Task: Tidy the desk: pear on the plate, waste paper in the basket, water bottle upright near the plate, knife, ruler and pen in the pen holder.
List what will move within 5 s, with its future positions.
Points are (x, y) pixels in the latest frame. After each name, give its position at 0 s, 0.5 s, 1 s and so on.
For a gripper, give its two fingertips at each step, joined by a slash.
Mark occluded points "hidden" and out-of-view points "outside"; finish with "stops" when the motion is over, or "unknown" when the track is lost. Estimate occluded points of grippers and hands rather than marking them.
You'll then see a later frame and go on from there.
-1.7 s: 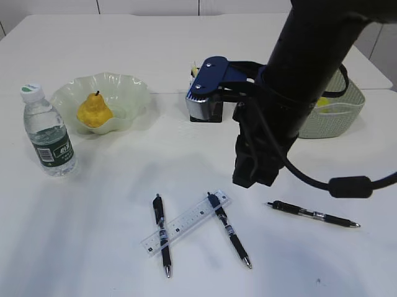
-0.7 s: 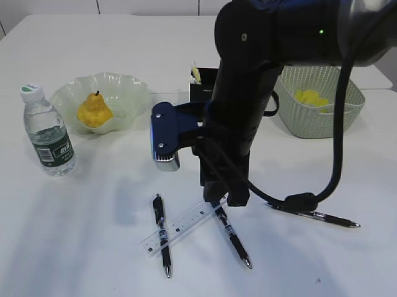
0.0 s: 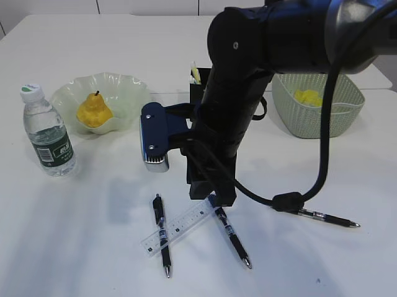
robot's right gripper: (195, 196)/(192, 184) (186, 205)/(181, 178) (196, 207)/(186, 181) (201, 216)/(185, 192) (200, 218)/(183, 195) (198, 223)/(181, 202) (195, 222)/(178, 201) (195, 226)/(178, 206) (189, 225)/(172, 204) (190, 227)/(174, 207) (191, 232)/(174, 211)

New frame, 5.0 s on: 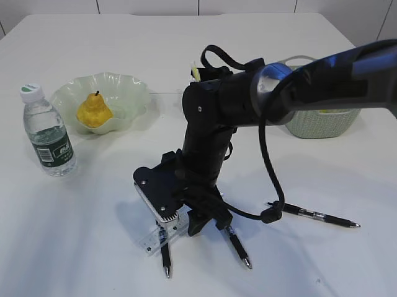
robot's right gripper: (191, 231)/(174, 211) (184, 232)/(169, 211) (184, 233)/(169, 211) (184, 233)/(169, 211) (183, 234)/(168, 213) (180, 242)/(166, 220) (181, 245)/(166, 223) (178, 241)/(168, 226) (172, 243)/(163, 228) (171, 241)/(163, 226) (173, 239)/(165, 225)

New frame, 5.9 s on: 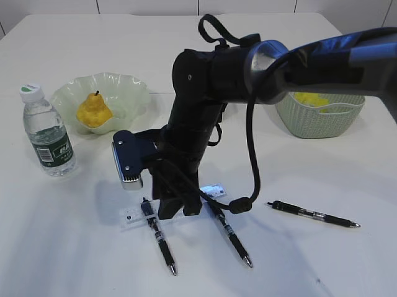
clear plastic ruler: (174, 205) (166, 176) (160, 150) (150, 119) (148, 92) (145, 67) (157, 52) (170, 38) (181, 27) (188, 22) (193, 25)
robot's right gripper: (162, 216)/(157, 201) (151, 185)/(149, 170) (144, 155)/(145, 142) (134, 120)/(138, 108) (133, 92)/(139, 82) (133, 61)/(142, 51) (152, 42)/(162, 35) (162, 23)/(171, 16) (164, 3)/outside (174, 9)/(185, 2) (180, 16)/(190, 9)

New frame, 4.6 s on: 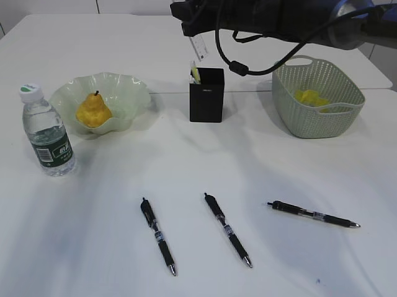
clear plastic ruler: (189, 21) (193, 25) (194, 28) (193, 39) (195, 50) (196, 55) (197, 56) (198, 56) (198, 57) (200, 85) (200, 88)
robot's right gripper: (175, 9)/(186, 2) (180, 18)/(190, 11) (182, 20)/(192, 13) (185, 30)/(195, 23) (186, 46)/(196, 39) (187, 45)/(196, 39) (189, 46)/(199, 39) (189, 46)/(199, 39) (190, 46)/(200, 39) (190, 45)/(202, 38) (192, 34)/(205, 32)

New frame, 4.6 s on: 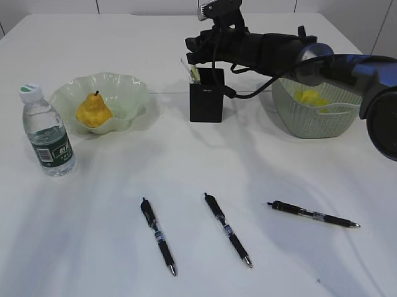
robot's right gripper: (189, 43)/(202, 37) (192, 34)/(206, 32) (192, 33)/(205, 35) (187, 24)/(201, 25) (194, 42)/(207, 42) (204, 64)/(217, 63) (223, 83)/(236, 79) (237, 95)/(250, 91) (246, 95)/(258, 90) (255, 84)/(268, 78) (256, 84)/(270, 78)

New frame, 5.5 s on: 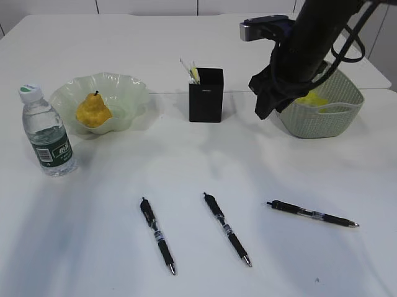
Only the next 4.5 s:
robot's right gripper: (260, 114)/(274, 109) (262, 115)/(276, 108) (268, 137)/(281, 129) (278, 157)/(293, 150) (296, 163)/(310, 154) (303, 173)/(315, 162) (311, 171)/(322, 157) (316, 184)/(323, 168) stops

